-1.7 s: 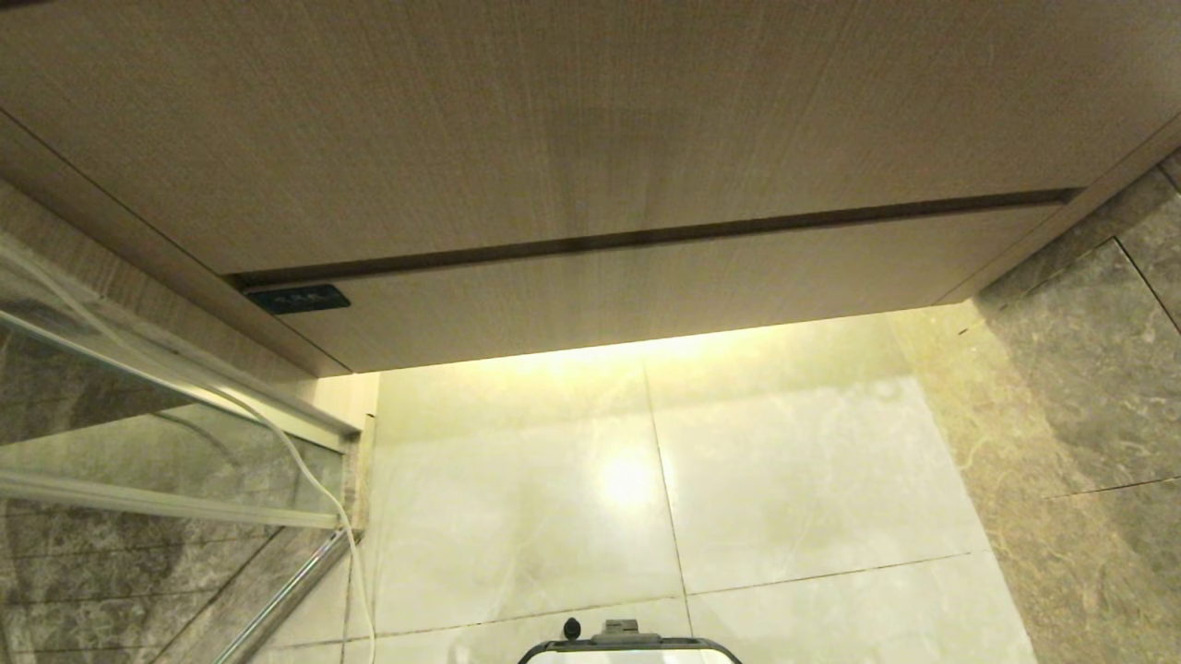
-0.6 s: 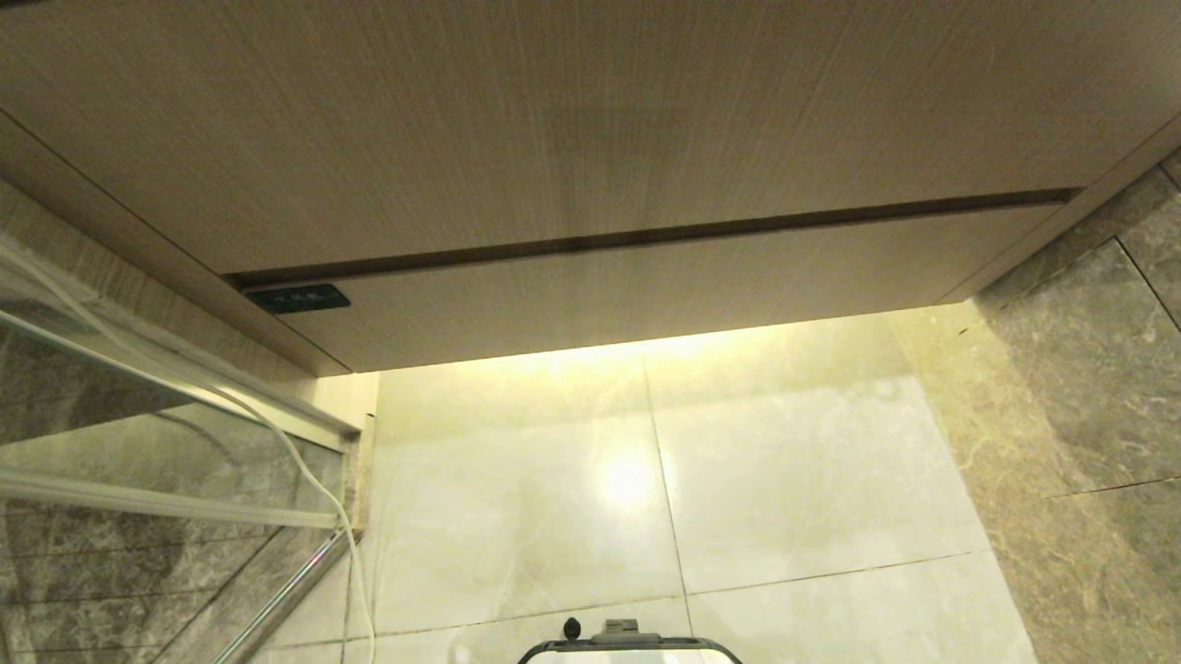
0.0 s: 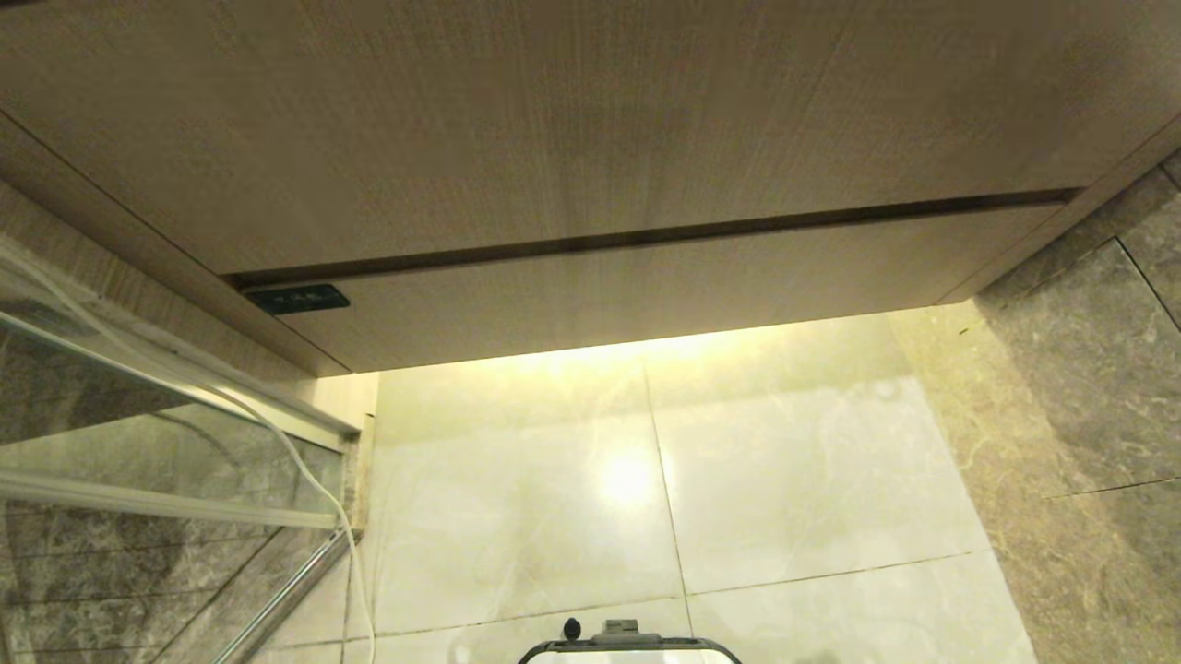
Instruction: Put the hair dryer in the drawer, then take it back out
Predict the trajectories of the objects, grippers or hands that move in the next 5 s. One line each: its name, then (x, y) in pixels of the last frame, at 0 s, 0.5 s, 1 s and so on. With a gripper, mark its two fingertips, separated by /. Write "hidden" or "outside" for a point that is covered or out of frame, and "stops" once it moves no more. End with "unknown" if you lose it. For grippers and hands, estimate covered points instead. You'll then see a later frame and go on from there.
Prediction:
robot's right gripper: outside outside (1006, 466)/(1006, 462) (911, 354)/(915, 346) (833, 346)/(862, 285) (794, 346)/(820, 260) (771, 314)/(804, 225) (760, 299)/(796, 213) (747, 291)/(783, 208) (735, 286)/(771, 205) (724, 276)/(763, 198)

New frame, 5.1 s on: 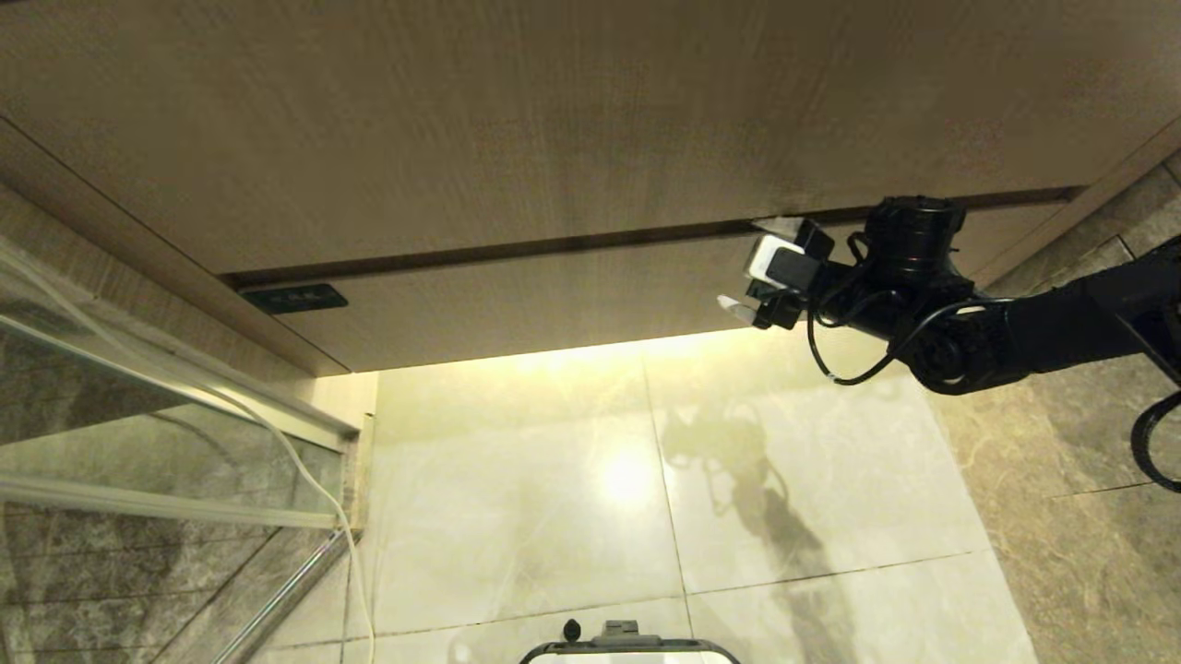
wooden drawer: (646, 290) (647, 297) (648, 309) (653, 337) (659, 360) (670, 408) (679, 441) stops
robot's right gripper: (722, 278)/(761, 200) (716, 301)/(749, 225) (715, 346)/(739, 270) (721, 365)/(743, 289) (765, 421)/(782, 341) (872, 485)/(897, 395) (1084, 549)/(1148, 446) (1165, 556)/outside (1173, 497)/outside outside outside

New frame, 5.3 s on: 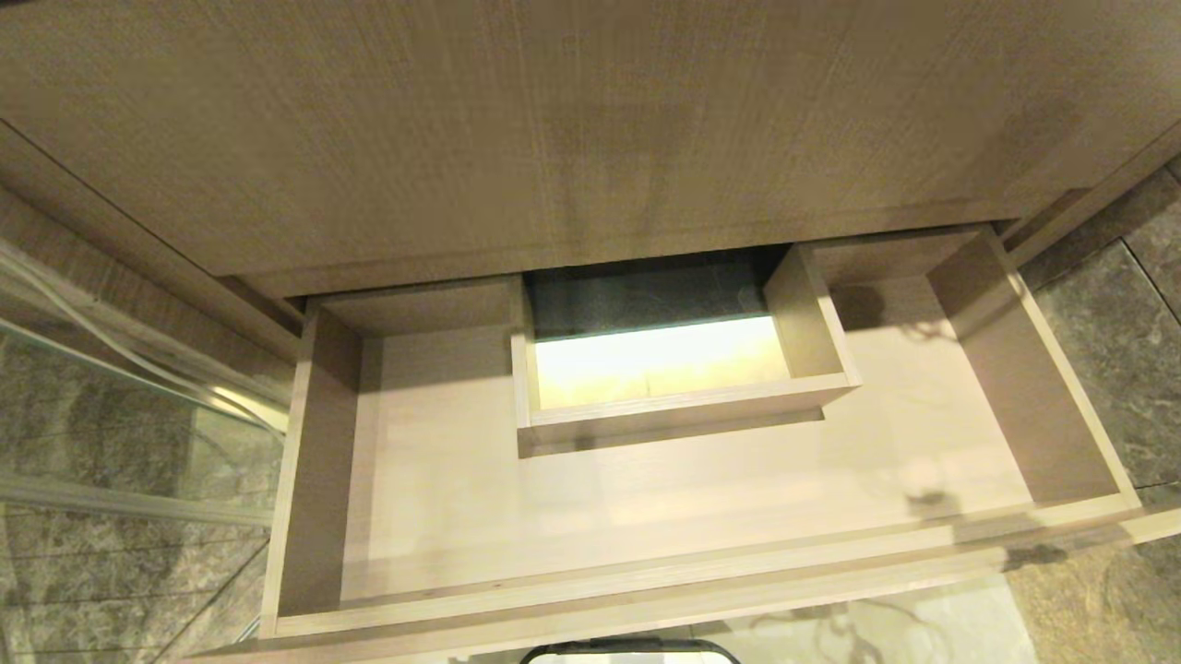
wooden drawer: (679, 443) (679, 443) (679, 443) (676, 450) (673, 459) (665, 469) (661, 478) (662, 486) (665, 513) (671, 553) (672, 562)
white hair dryer: hidden hidden hidden hidden hidden (1107, 14) (1029, 44) (1037, 52) (1061, 78) (1098, 116) (1104, 127)

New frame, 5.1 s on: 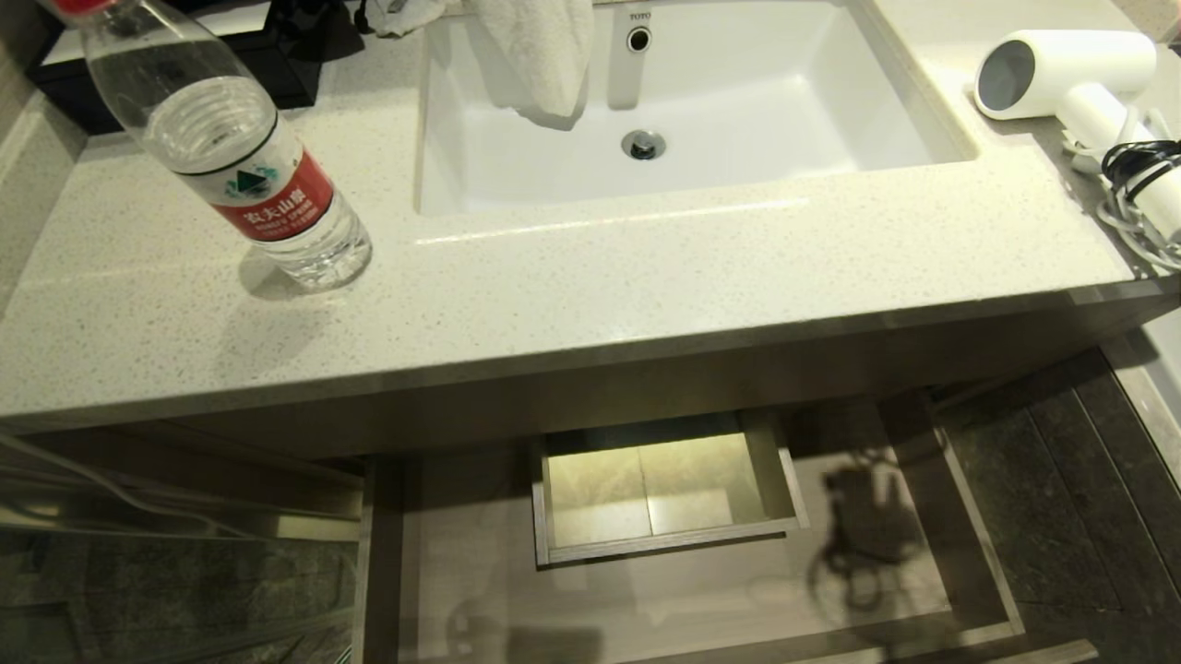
wooden drawer: (672, 563) (672, 563) (672, 563) (672, 563) (672, 563) (672, 563) (672, 563) (672, 563) (671, 557) (667, 518) (660, 477)
white hair dryer: (1104, 127) (1104, 127) (1104, 127) (1104, 127) (1109, 126) (1123, 111) (1145, 80) (1167, 48) (1175, 41) hidden hidden
robot's right gripper: outside outside (1114, 112)/outside (1055, 128)/outside (1041, 141)/(1143, 140) (1086, 139)/(1148, 138) (1168, 127)/outside outside outside outside outside

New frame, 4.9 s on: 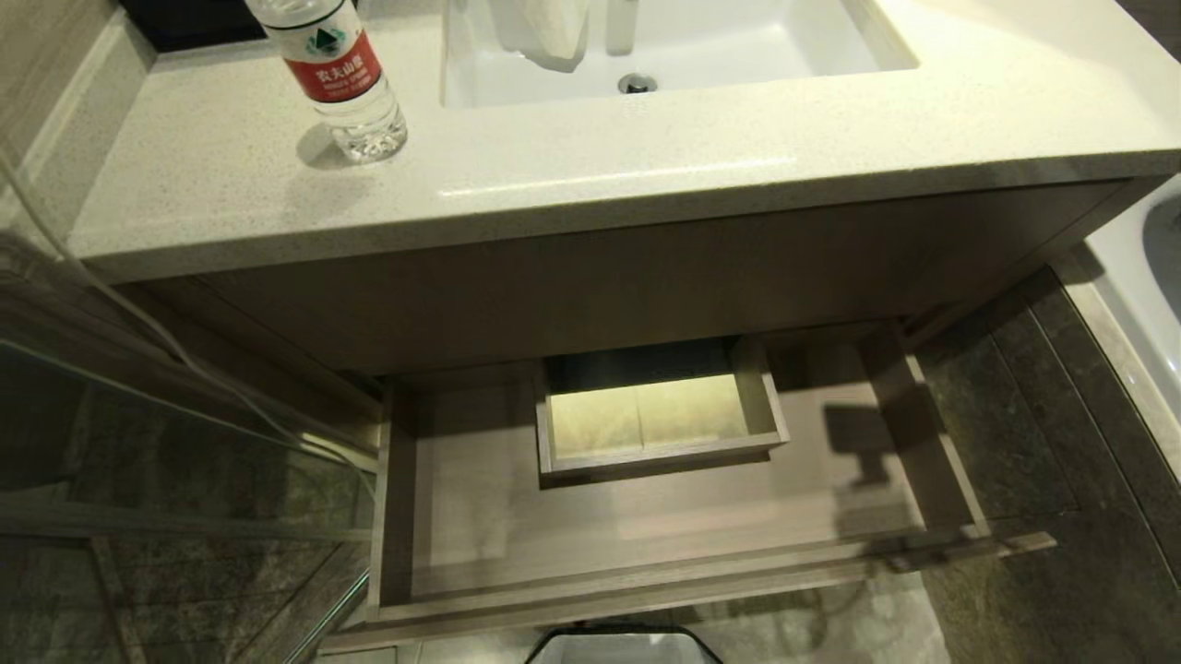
wooden drawer: (661, 483) (658, 436) (658, 415) (661, 406) (665, 396) (671, 416) (673, 427) (675, 433) (679, 438) (681, 443) (682, 449)
white hair dryer: hidden hidden hidden hidden hidden hidden (1163, 208) (1163, 212) (1160, 226) (1138, 260) (1076, 331)
robot's right gripper: outside outside outside outside outside outside outside outside outside outside (1076, 342)/(1143, 335)

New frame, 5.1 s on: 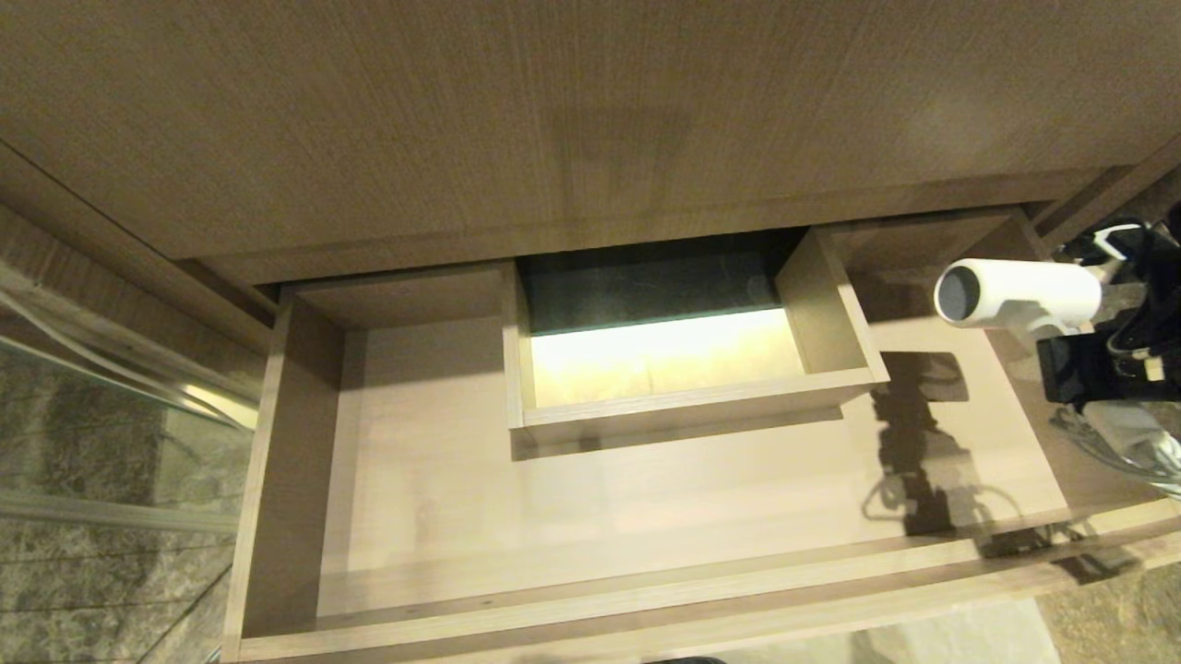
white hair dryer: (1059, 350) (1008, 354) (956, 358) (915, 361) stops
robot's right gripper: (1034, 352)/(1094, 346) (929, 345)/(973, 341) (891, 337)/(935, 333) (896, 322)/(968, 314) (1034, 252)/(1159, 239) outside outside outside outside outside outside

